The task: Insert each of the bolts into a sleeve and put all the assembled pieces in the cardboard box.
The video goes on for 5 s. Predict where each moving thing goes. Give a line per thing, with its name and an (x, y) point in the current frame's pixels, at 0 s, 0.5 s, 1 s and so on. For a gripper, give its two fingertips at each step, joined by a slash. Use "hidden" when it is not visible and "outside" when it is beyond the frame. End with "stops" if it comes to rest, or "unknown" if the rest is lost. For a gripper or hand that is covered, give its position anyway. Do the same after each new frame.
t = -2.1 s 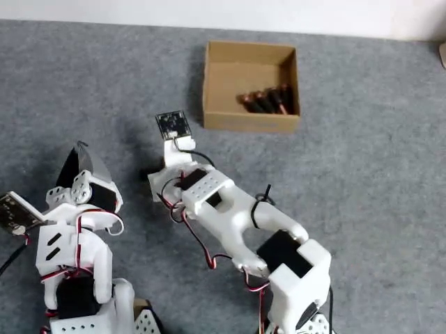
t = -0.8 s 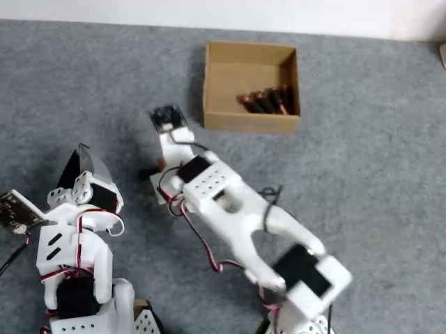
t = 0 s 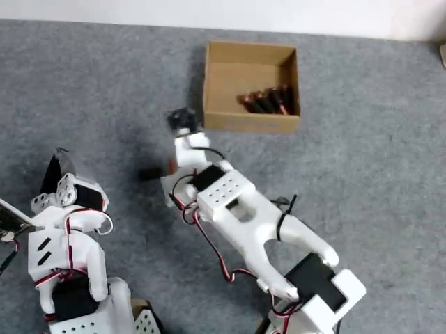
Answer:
left gripper: (54, 154)/(59, 148) (54, 154)/(59, 148) (54, 154)/(59, 148) (53, 153)/(57, 148) (53, 153)/(57, 148) (53, 153)/(57, 148) (54, 153)/(59, 148) (105, 147)/(112, 144) (166, 185)/(170, 187) (159, 223)/(162, 228) (164, 223)/(169, 240)
right gripper: (182, 186)/(199, 181) (183, 189)/(200, 182) (170, 186)/(189, 164) (148, 184)/(163, 163) (147, 180)/(158, 165) (148, 179)/(155, 167) (170, 146)/(178, 136) (265, 141)/(276, 134) (329, 196)/(342, 191) (345, 212)/(358, 209) (345, 212)/(358, 209)

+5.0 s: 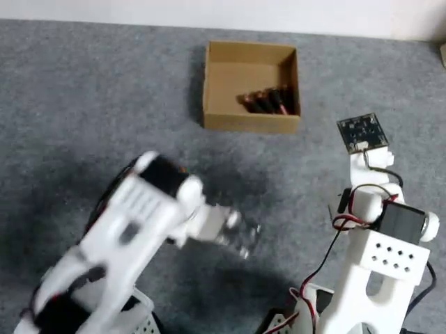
copper bolt: (182, 188) (182, 188) (183, 188) (185, 188) (187, 187) (187, 187) (179, 186) (177, 186) (175, 185) (176, 173) (176, 173)
left gripper: (164, 223)/(169, 240) (153, 182)/(154, 206) (174, 180)/(177, 200) (177, 180)/(179, 207) (180, 180)/(181, 205) (181, 180)/(181, 202) (173, 178)/(174, 198) (171, 177)/(172, 197) (169, 176)/(170, 196) (164, 160)/(169, 172) (157, 136)/(171, 142)
right gripper: (345, 212)/(358, 209) (371, 217)/(384, 216) (375, 218)/(387, 218) (375, 218)/(387, 218) (376, 218)/(389, 218) (373, 221)/(386, 221) (372, 221)/(385, 221) (370, 222)/(382, 222) (369, 223)/(382, 223) (369, 223)/(382, 223) (364, 228)/(376, 228)

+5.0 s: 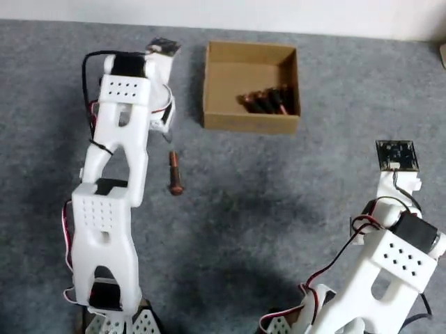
copper bolt: (176, 173) (176, 173) (178, 173) (180, 172) (146, 166) (153, 186) (160, 226) hidden hidden hidden (97, 172)
left gripper: (157, 136)/(171, 142) (164, 177)/(185, 182) (165, 182)/(187, 187) (173, 177)/(183, 181) (136, 177)/(146, 176) (145, 185)/(151, 193) (146, 221)/(147, 231) (135, 215)/(136, 223) (115, 198)/(118, 202) (95, 181)/(101, 182) (94, 170)/(105, 166)
right gripper: (364, 228)/(376, 228) (362, 230)/(374, 230) (355, 239)/(368, 239) (345, 245)/(358, 244) stops

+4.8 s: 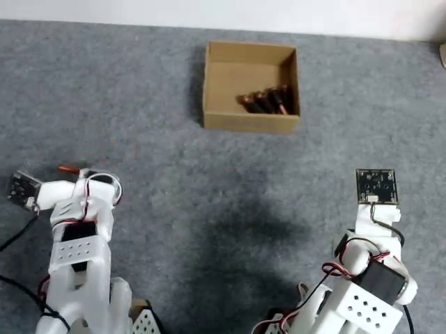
copper bolt: (81, 172) (121, 171) (122, 162) (122, 161) (122, 161) (122, 161) (122, 161) (120, 159) (112, 158) hidden (141, 167)
left gripper: (83, 171)/(91, 170) (111, 167)/(126, 160) (97, 175)/(139, 179) (87, 177)/(107, 208) (97, 163)/(115, 195) (109, 155)/(126, 184) (121, 152)/(136, 177) (118, 152)/(127, 169) (110, 152)/(114, 162) (86, 136)/(93, 143) (113, 145)/(124, 150)
right gripper: (347, 247)/(360, 246) (347, 247)/(360, 246) (348, 247)/(360, 246) (348, 247)/(360, 246) (340, 248)/(352, 247) (334, 244)/(346, 244) (330, 240)/(343, 239) (330, 241)/(342, 240) (329, 241)/(341, 241) (330, 221)/(343, 220) (308, 201)/(323, 198)

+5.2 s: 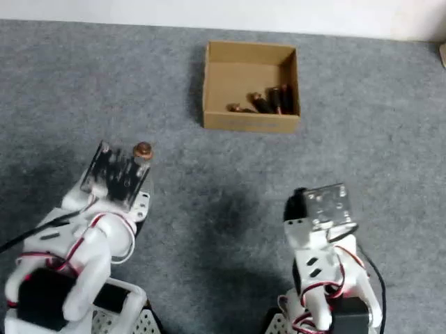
black sleeve: (302, 199) (256, 192) (245, 192) (246, 198) (227, 200) (235, 197) (233, 197) (233, 202) stops
copper bolt: (141, 167) (161, 130) (186, 144) (212, 173) (211, 164) (217, 177) (204, 168) (211, 171) (215, 174) (212, 172) (211, 171)
left gripper: (136, 159)/(149, 163) (155, 124)/(169, 122) (181, 136)/(196, 134) (207, 166)/(222, 164) (199, 159)/(219, 156) (209, 170)/(224, 169) (196, 161)/(210, 159) (202, 165)/(217, 162) (207, 167)/(222, 164) (203, 165)/(218, 162) (202, 164)/(217, 162)
right gripper: (293, 196)/(309, 193) (247, 188)/(262, 183) (236, 187)/(249, 182) (236, 194)/(250, 189) (217, 196)/(231, 190) (225, 193)/(239, 186) (222, 193)/(237, 186) (222, 198)/(236, 190) stops

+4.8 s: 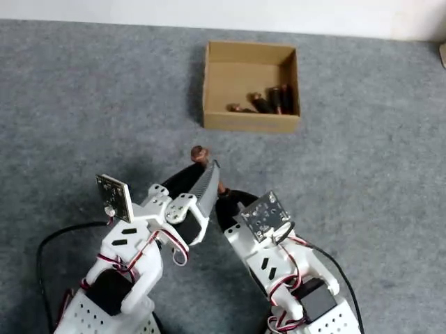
black sleeve: (230, 202) (231, 201) (232, 200) (231, 198) (229, 197) (231, 197) (234, 196) (240, 190) (255, 170) (270, 148) (278, 105)
copper bolt: (210, 170) (213, 172) (213, 171) (214, 171) (222, 177) (227, 183) (232, 189) (240, 188) (255, 169) (270, 147) (278, 105)
left gripper: (201, 164)/(215, 161) (204, 166)/(220, 163) (203, 164)/(219, 162) (204, 164)/(220, 163) (214, 169)/(229, 169) (217, 170)/(235, 172) (220, 171)/(241, 175) (212, 168)/(234, 172) (175, 151)/(189, 152) (140, 136)/(146, 133) (141, 137)/(147, 134)
right gripper: (219, 198)/(233, 191) (220, 196)/(234, 189) (220, 195)/(234, 188) (219, 194)/(234, 186) (220, 193)/(235, 184) (223, 192)/(239, 183) (226, 191)/(243, 181) (232, 186)/(250, 176) (246, 167)/(263, 159) (260, 147)/(277, 141) (271, 103)/(286, 101)

